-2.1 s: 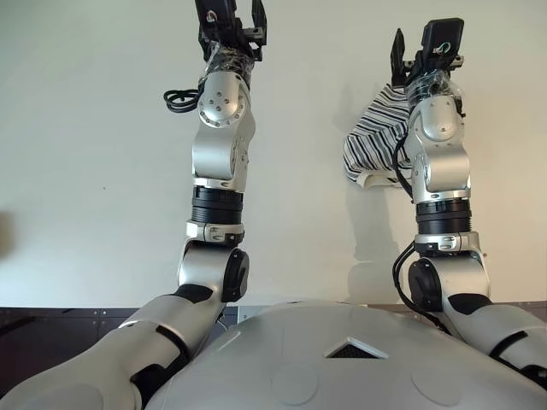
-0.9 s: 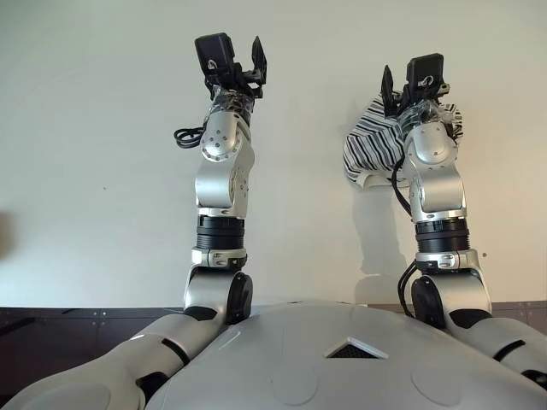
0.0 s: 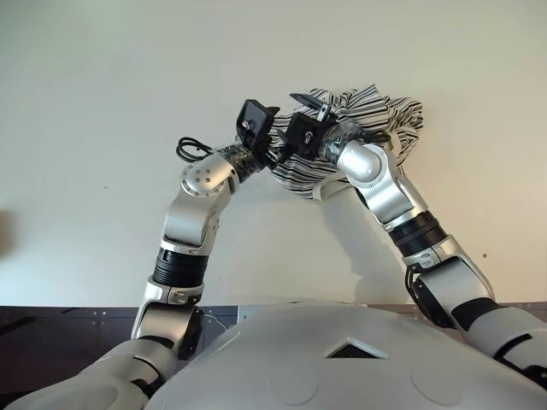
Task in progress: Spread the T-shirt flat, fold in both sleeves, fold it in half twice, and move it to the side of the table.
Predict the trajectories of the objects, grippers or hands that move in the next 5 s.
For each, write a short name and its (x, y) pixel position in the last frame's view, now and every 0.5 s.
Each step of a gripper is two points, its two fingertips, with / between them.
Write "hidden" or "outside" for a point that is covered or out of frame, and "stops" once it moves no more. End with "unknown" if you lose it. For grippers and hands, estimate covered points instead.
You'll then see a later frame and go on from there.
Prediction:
black and white striped T-shirt: (344, 139) (338, 141) (329, 146) (322, 152) (320, 154) (335, 147) (323, 155) stops
left gripper: (279, 108)/(292, 146) (273, 122)/(298, 143) (247, 135)/(274, 150) (227, 143)/(256, 152) (217, 142)/(247, 149) (220, 139)/(250, 146) (203, 93)/(243, 109) (212, 117)/(239, 136) (221, 140)/(235, 163) (227, 154)/(232, 175) (227, 153)/(231, 164)
right gripper: (278, 130)/(290, 94) (382, 117)/(407, 80) (407, 175)/(423, 142) (415, 158)/(436, 127) (409, 80)/(444, 53) (438, 131)/(465, 119) (401, 120)/(433, 82) (400, 147)/(422, 113) (398, 174)/(412, 143) (394, 190)/(403, 159) (395, 189)/(408, 159)

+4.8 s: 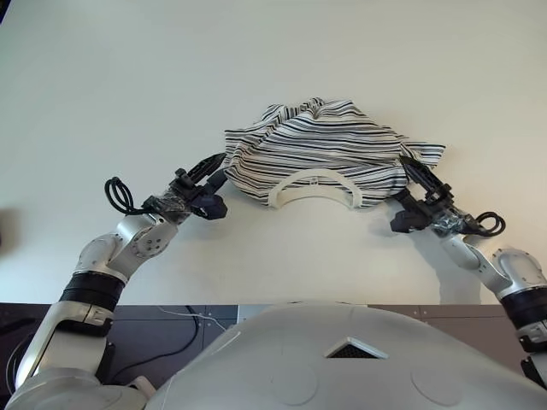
black and white striped T-shirt: (323, 155) (324, 155) (324, 154) (322, 154) (320, 154) (320, 154) (320, 154) (320, 154) (318, 145) (318, 21) (315, 13)
left gripper: (227, 153)/(232, 168) (227, 152)/(229, 158) (227, 151)/(228, 156) (226, 167)/(228, 177) (225, 184)/(227, 197) (228, 171)/(231, 189) (234, 168)/(236, 185) (236, 166)/(237, 173) (231, 153)/(231, 158) outside outside
right gripper: (390, 190)/(399, 155) (403, 188)/(421, 163) (412, 173)/(415, 165) (406, 171)/(409, 164) (401, 169)/(403, 163) (399, 167)/(401, 161) (397, 163)/(399, 157) (398, 166)/(400, 160) (406, 130)/(408, 123) outside outside

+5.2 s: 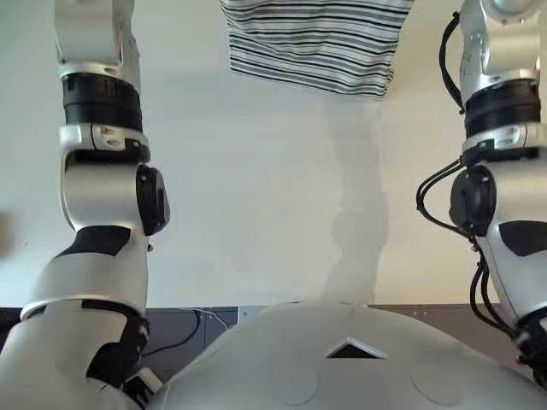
black and white striped T-shirt: (314, 10) (305, 106) (298, 177) (297, 191) (293, 183) (315, 179) (317, 171) (319, 164) (314, 154) stops
left gripper: outside (232, 252)/(232, 259) (220, 252)/(221, 264) (195, 247)/(199, 264) (144, 221)/(156, 231) (181, 138)/(199, 140) (204, 126)/(223, 133) (228, 115)/(247, 125) (221, 100)/(242, 106) (168, 67)/(193, 72) (191, 37)/(217, 36)
right gripper: outside (381, 257)/(383, 249) (387, 231)/(395, 217) (393, 196)/(409, 175) (379, 195)/(399, 177) (416, 187)/(432, 167) (401, 146)/(418, 128) (385, 104)/(405, 90) (399, 58)/(430, 42) (373, 84)/(402, 66) (368, 41)/(402, 28)

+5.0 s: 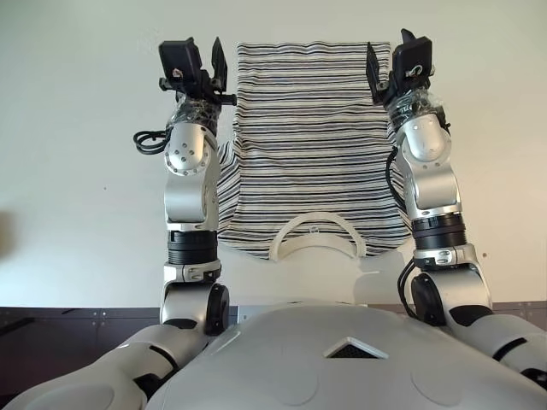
left gripper: (191, 37)/(217, 36) (181, 32)/(210, 33) (171, 27)/(203, 30) (161, 22)/(196, 26) (176, 112)/(186, 140) (174, 200)/(173, 221) (198, 176)/(201, 195) (202, 171)/(202, 184) (212, 163)/(213, 172) (222, 155)/(223, 160) (266, 170)/(267, 176)
right gripper: (368, 41)/(402, 28) (364, 40)/(398, 28) (360, 40)/(394, 29) (356, 39)/(390, 29) (406, 32)/(444, 28) (450, 50)/(489, 49) (436, 49)/(475, 44) (433, 45)/(473, 39) (435, 46)/(475, 40) (437, 48)/(477, 41) (439, 42)/(479, 33)

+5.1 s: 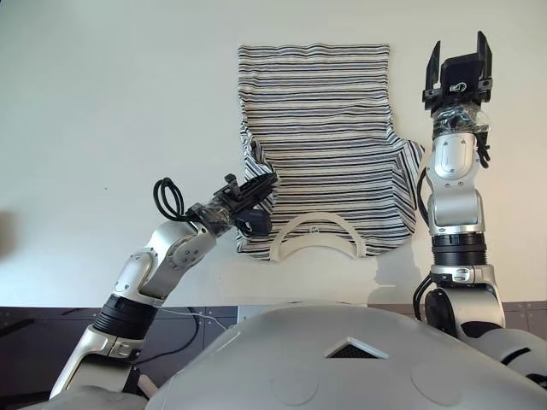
left gripper: (276, 174)/(278, 181) (218, 123)/(232, 136) (148, 115)/(170, 120) (157, 126)/(178, 130) (164, 139)/(184, 142) (170, 142)/(189, 145) (176, 143)/(194, 146) (178, 144)/(196, 147) (178, 136)/(195, 141) (209, 177)/(217, 192) (236, 205)/(238, 228)
right gripper: (439, 40)/(480, 31) (430, 119)/(458, 99) (416, 196)/(425, 171) (423, 181)/(435, 156) (431, 188)/(441, 163) (429, 189)/(433, 174) (427, 178)/(429, 172) (411, 164)/(411, 160) (375, 175)/(376, 171) (397, 204)/(399, 188) (403, 225)/(404, 203)

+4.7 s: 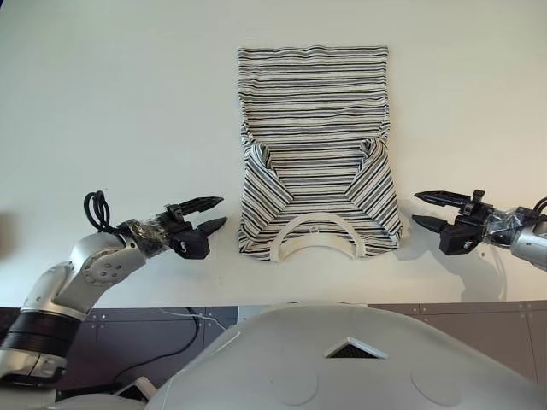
black and white striped T-shirt: (316, 152) (316, 152) (316, 152) (316, 153) (327, 198) (337, 159) (346, 120) (347, 109) (341, 105) (337, 103) (336, 108)
left gripper: (224, 198)/(227, 218) (245, 210)/(244, 234) (256, 227)/(255, 243) (254, 231)/(252, 237) (249, 269)/(248, 278) (258, 176)/(260, 184) (268, 83)/(272, 90) (275, 67)/(280, 72) (270, 62)/(276, 68) (259, 63)/(271, 68) (224, 70)/(239, 68)
right gripper: (411, 216)/(414, 195) (397, 231)/(398, 209) (388, 236)/(387, 224) (389, 225)/(388, 220) (397, 278)/(396, 269) (412, 182)/(413, 174) (426, 87)/(431, 79) (412, 71)/(419, 61) (377, 65)/(393, 52) (358, 89)/(377, 72) (377, 105)/(393, 84)

